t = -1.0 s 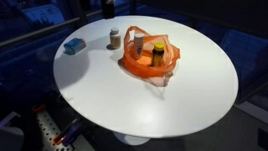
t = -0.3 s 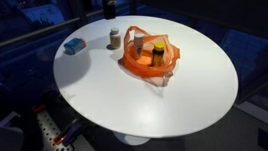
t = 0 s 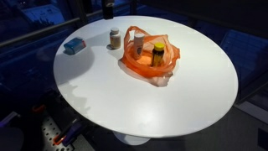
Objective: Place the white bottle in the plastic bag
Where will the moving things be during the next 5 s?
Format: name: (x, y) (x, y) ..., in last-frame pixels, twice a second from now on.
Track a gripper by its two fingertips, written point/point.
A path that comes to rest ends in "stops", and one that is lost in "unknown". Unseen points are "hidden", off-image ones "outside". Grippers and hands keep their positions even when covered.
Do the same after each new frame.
white bottle with yellow label: (115, 38) (115, 38) (115, 38) (115, 38) (115, 38) (115, 38) (118, 33) (121, 27) (125, 20) (142, 8) (151, 11)
black robot gripper: (106, 14)/(109, 19) (99, 14)/(103, 20) (95, 15)/(108, 22) (105, 18)/(118, 24) (111, 23)/(123, 29) (112, 26)/(123, 32) (115, 21)/(124, 26) (118, 15)/(126, 20) (121, 10)/(128, 15) outside (149, 0)/(157, 3)

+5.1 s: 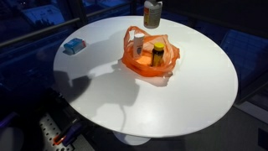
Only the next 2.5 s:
white bottle with yellow label: (152, 13) (148, 31) (145, 44) (141, 50) (140, 54) (139, 58)
black robot gripper: (149, 0)/(157, 3) (147, 17)/(155, 23) (144, 32)/(152, 37) (139, 38)/(146, 44) (135, 39)/(145, 46) (132, 40)/(144, 48)

